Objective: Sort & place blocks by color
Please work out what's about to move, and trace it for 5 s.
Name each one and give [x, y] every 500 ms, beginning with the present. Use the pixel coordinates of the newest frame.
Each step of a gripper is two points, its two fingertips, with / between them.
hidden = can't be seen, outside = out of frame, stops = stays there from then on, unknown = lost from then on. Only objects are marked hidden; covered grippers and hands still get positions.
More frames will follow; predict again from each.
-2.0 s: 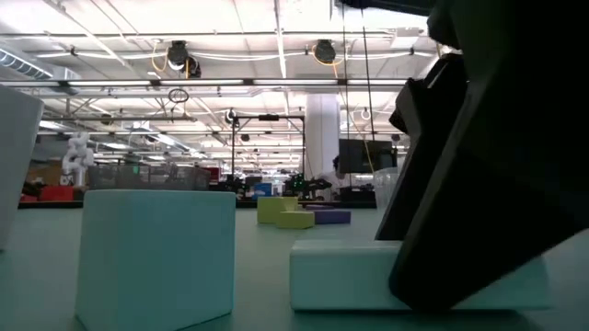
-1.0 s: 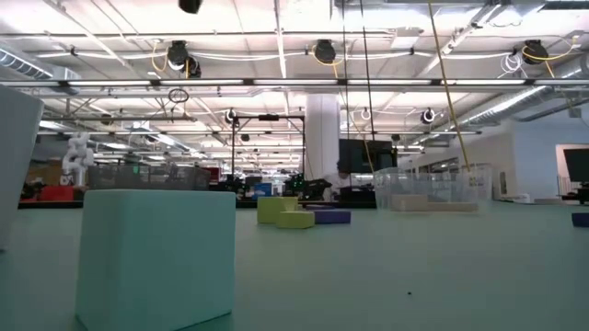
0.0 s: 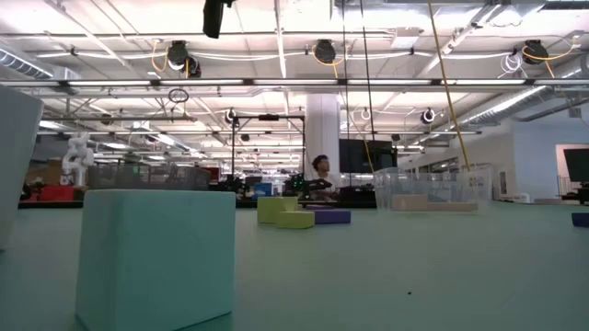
long purple block: [327, 217] [327, 217] [327, 217] [327, 217] [327, 217] [327, 217] [325, 217] [319, 217] [305, 216] stops
robot's right gripper: outside outside [386, 35]/[398, 58] [417, 64]/[422, 80] [380, 137]/[386, 147] [360, 155]/[364, 154] [342, 170]/[342, 165] [327, 212]/[325, 207] [318, 214]/[317, 212] [311, 205]/[305, 202] [300, 199]/[296, 196]

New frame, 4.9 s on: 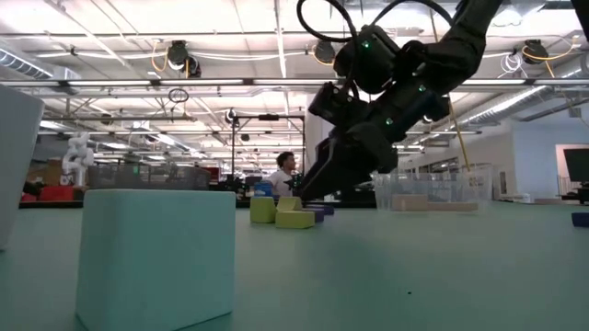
long purple block: [305, 216] [293, 210] [289, 208] [302, 154] [300, 35] hidden hidden hidden hidden hidden hidden
green arch block: [275, 210] [266, 209] [259, 208] stops
robot's left gripper: outside outside outside outside outside outside outside outside outside [214, 1]/outside [213, 7]/outside
robot's right gripper: [301, 197]/[296, 194] [303, 215]/[297, 215] [306, 230]/[303, 229] [313, 177]/[313, 181] outside outside outside outside outside outside [563, 96]/[549, 113]

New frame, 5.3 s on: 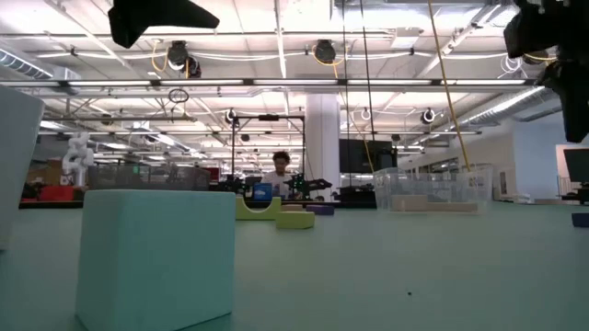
purple block: [583, 220] [583, 220] [583, 220] [545, 199] [408, 120] hidden hidden hidden hidden hidden hidden
robot's left gripper: [219, 21]/outside [223, 34]/outside [223, 34]/outside [223, 34]/outside [224, 33]/outside [227, 26]/outside [222, 34]/outside [219, 50]/[230, 17] [224, 64]/[238, 37] [265, 102]/[277, 96] [258, 176]/[269, 183]
robot's right gripper: outside/[577, 140] outside outside outside [369, 65]/[369, 75] outside outside outside outside outside [551, 15]/[516, 101]

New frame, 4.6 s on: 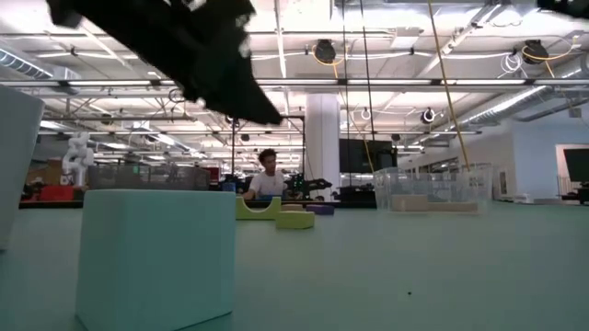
green arch block: [257, 208] [257, 208] [259, 208] [263, 209] [263, 209] [263, 208] [293, 91] hidden [263, 48] [235, 87] [188, 153]
robot's left gripper: [268, 121]/[280, 120] [254, 185]/[265, 190] [255, 220]/[266, 226] [258, 211]/[265, 213] [244, 215]/[252, 223] [247, 219]/[250, 222] [290, 130]/[297, 122] outside outside [206, 135]/[217, 133] [180, 157]/[192, 158]
robot's right gripper: outside [538, 26]/[506, 106] [498, 45]/[475, 112] [495, 46]/[473, 113] [492, 41]/[471, 109] [490, 36]/[468, 106] [477, 42]/[457, 106] [444, 60]/[432, 107] [442, 60]/[432, 108] [424, 70]/[420, 107] [369, 97]/[372, 121]

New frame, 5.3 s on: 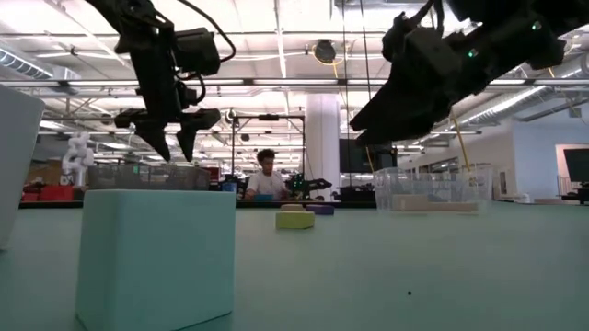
small green block: [295, 220] [295, 220] [295, 219] [294, 219] [296, 185] [305, 52] hidden hidden hidden [306, 22] hidden
robot's left gripper: [170, 159]/[190, 160] [186, 151]/[209, 149] [218, 92]/[235, 73] [220, 48]/[232, 11] [215, 44]/[226, 4] [236, 76]/[253, 44] [276, 40]/[292, 6] [287, 33]/outside [297, 25]/outside [301, 20]/[304, 11] outside
robot's right gripper: [351, 126]/[357, 143] [324, 161]/[331, 169] [286, 222]/[297, 213] [279, 227]/[288, 226] [282, 189]/[285, 191] [293, 57]/[295, 58] [304, 22]/[303, 16] [301, 11]/[300, 6] [296, 8]/[297, 3] [299, 18]/[301, 12] [348, 91]/[357, 77]

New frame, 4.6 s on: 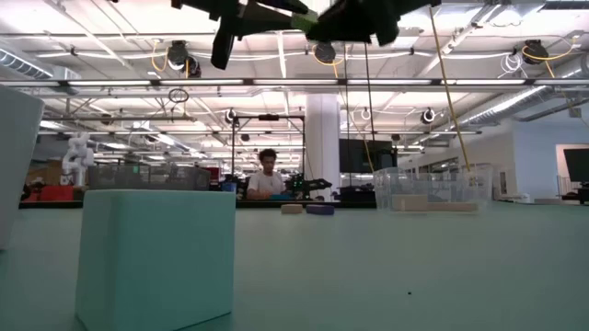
purple block: [319, 210] [319, 210] [319, 210] [319, 210] [319, 210] [319, 210] [319, 210] [319, 210] [318, 210] [312, 210] [305, 121]
small green block: [306, 22] hidden [283, 68] [225, 112] [177, 148] [168, 153] hidden hidden hidden hidden hidden
robot's left gripper: [301, 20]/[304, 11] outside [292, 36]/[295, 31] [215, 127]/[219, 125] [171, 148]/[175, 148] [161, 149]/[175, 150] [156, 150]/[175, 151] [158, 152]/[176, 152] [160, 151]/[178, 151] [162, 150]/[180, 150] [182, 141]/[199, 138]
robot's right gripper: [307, 33]/[312, 25] [353, 99]/[362, 88] [345, 105]/[356, 118] [334, 118]/[350, 135] [323, 137]/[342, 152] [303, 177]/[327, 184] [303, 198]/[332, 201] [314, 206]/[337, 205] [318, 211]/[334, 210] [325, 225]/[332, 224] [311, 128]/[317, 130]

